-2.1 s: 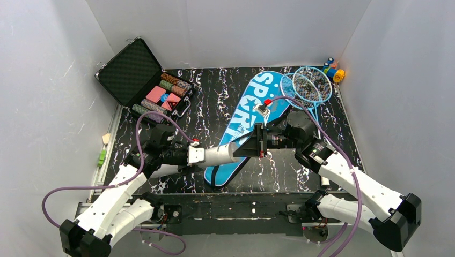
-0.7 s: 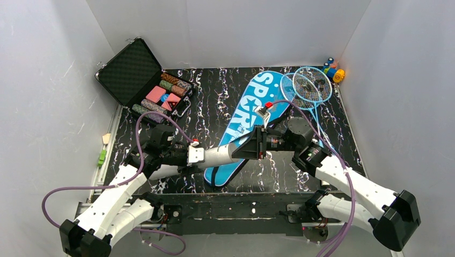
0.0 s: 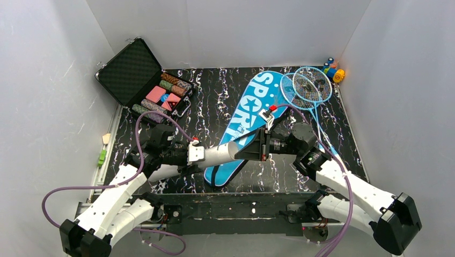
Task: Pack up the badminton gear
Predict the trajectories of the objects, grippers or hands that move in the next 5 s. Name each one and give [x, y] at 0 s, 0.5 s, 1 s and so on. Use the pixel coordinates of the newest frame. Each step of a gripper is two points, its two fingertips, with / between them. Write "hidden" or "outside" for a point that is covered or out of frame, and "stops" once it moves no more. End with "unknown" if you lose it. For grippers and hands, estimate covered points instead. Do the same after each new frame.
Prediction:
white shuttlecock tube: [193, 161] [192, 161] [191, 162] [190, 164] [189, 165] [189, 164] [190, 160] [192, 146] [189, 128] stops
robot's left gripper: [204, 158]/[204, 170] [202, 157]/[203, 170] [203, 158]/[204, 170] [205, 158]/[205, 171] [200, 162]/[200, 174] [200, 160]/[201, 172] [198, 160]/[199, 172] [202, 132]/[205, 142] [194, 121]/[200, 127] [189, 111]/[203, 122] [202, 111]/[215, 125]
robot's right gripper: [235, 155]/[235, 155] [232, 153]/[232, 153] [235, 146]/[234, 146] [232, 146]/[232, 146] [227, 149]/[227, 149] [231, 151]/[231, 151] [229, 150]/[230, 149] [254, 128]/[266, 130] [267, 140]/[281, 146] [272, 141]/[288, 149] [280, 134]/[294, 145]

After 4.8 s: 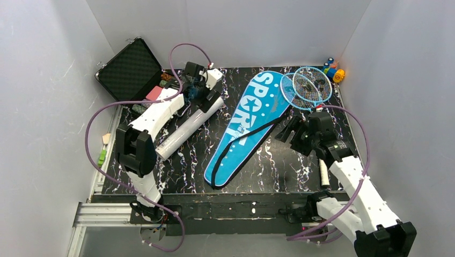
blue racket bag: [247, 126] [247, 126] [247, 126] [247, 124] [240, 118] [230, 114] [229, 125] [226, 128] [233, 134] [239, 141] [241, 143]
robot's left gripper: [193, 95]/[207, 108] [220, 123]/[231, 137] [243, 128]/[252, 144] [250, 137]/[255, 148] [253, 142]/[253, 142] [239, 118]/[239, 118] [230, 113]/[230, 113] [226, 119]/[226, 119] [228, 125]/[228, 125] [232, 122]/[246, 135] [235, 127]/[246, 140]
robot's right gripper: [276, 136]/[291, 146] [282, 134]/[295, 145] [284, 134]/[296, 145] [283, 135]/[295, 145] [282, 136]/[293, 146] [279, 132]/[290, 143] [265, 120]/[275, 132] [251, 110]/[259, 124] [252, 109]/[255, 114] [249, 111]/[250, 112] [250, 111]/[251, 111]

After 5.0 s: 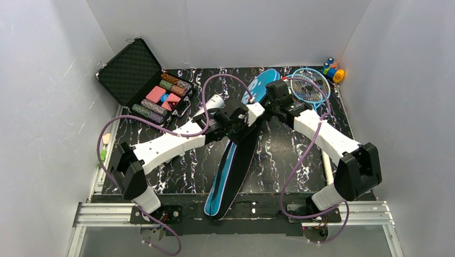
blue racket bag: [241, 143] [241, 144] [234, 141] [225, 138] [222, 137] [220, 136] [218, 135] stops
robot's left gripper: [237, 130]/[242, 135] [234, 127]/[241, 135] [236, 130]/[236, 130] [225, 123]/[225, 123] [221, 123]/[221, 123] [218, 119]/[218, 119] stops
robot's right gripper: [250, 111]/[251, 112] [250, 112]/[251, 112] [250, 112]/[250, 112] [256, 94]/[266, 105] [309, 94]/[323, 106] [318, 116]/[331, 123] [315, 127]/[321, 131] [315, 124]/[325, 131] [316, 128]/[326, 134] [315, 131]/[323, 136] [306, 130]/[311, 133]

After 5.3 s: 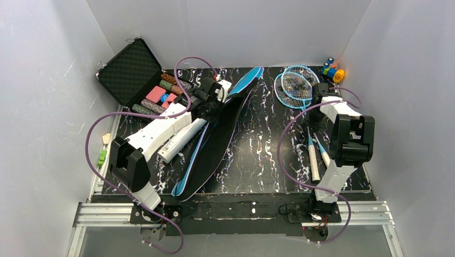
blue badminton racket: [305, 112] [303, 111] [303, 111] [303, 111] [306, 111] [305, 108] [293, 113] [276, 130] [275, 131] [274, 133] [276, 147]
robot's left gripper: [215, 119]/[215, 119] [215, 119]/[215, 119] [215, 119]/[215, 119] [215, 118]/[215, 118] [214, 118]/[214, 118] [214, 118]/[214, 118] [214, 118]/[214, 118] [213, 118]/[213, 118] [213, 119]/[213, 119] [214, 119]/[214, 119] [225, 119]/[225, 119]
robot's right gripper: [304, 129]/[310, 132] [307, 130]/[307, 130] [294, 133]/[304, 138] [301, 130]/[311, 135] [304, 133]/[307, 135] [303, 132]/[303, 133] [287, 135]/[288, 135] [269, 158]/[277, 160] [270, 138]/[279, 140] [274, 145]/[275, 145] [280, 164]/[280, 164]

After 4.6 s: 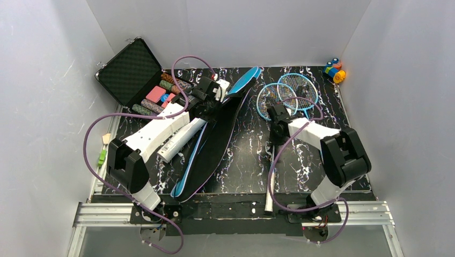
blue racket bag: [215, 135] [221, 129] [222, 127] [222, 127] [222, 127] [221, 128] [224, 118] [226, 127] [227, 137] [229, 143] [230, 146]
blue badminton racket: [274, 133] [277, 150] [271, 166] [268, 172] [267, 174] [257, 173] [249, 162] [254, 160] [261, 159] [256, 143] [250, 130]
robot's left gripper: [213, 119]/[213, 119] [224, 119]/[224, 119] [227, 117]/[227, 117] [228, 117]/[228, 117] [226, 116]/[226, 116] [229, 119]/[229, 119] [230, 119]/[230, 119] [229, 119]/[229, 119] [234, 131]/[234, 131] [235, 132]/[235, 132] [239, 136]/[239, 136]
robot's right gripper: [274, 144]/[274, 144] [279, 161]/[279, 161] [274, 182]/[274, 182] [268, 185]/[269, 185] [275, 186]/[275, 186] [258, 183]/[258, 183] [252, 165]/[252, 165] [254, 164]/[254, 164] [263, 171]/[263, 171] [269, 163]/[269, 163] [252, 142]/[252, 142]

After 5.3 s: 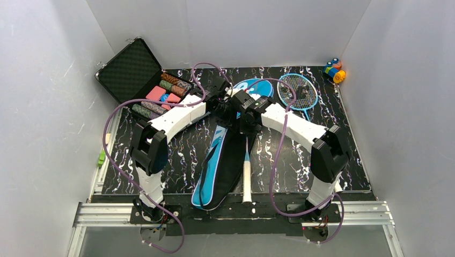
blue badminton racket: [311, 120] [311, 120] [311, 120] [311, 120] [311, 120] [309, 120] [302, 120] [294, 121] [289, 126] [281, 150] [281, 172]
robot's right gripper: [247, 134]/[248, 134] [237, 134]/[244, 135] [241, 141]/[246, 142] [276, 129]/[289, 135] [303, 126]/[317, 132] [307, 131]/[318, 136] [302, 133]/[303, 134] [289, 133]/[293, 135] [284, 140]/[284, 140] [287, 183]/[287, 183] [279, 193]/[279, 193]

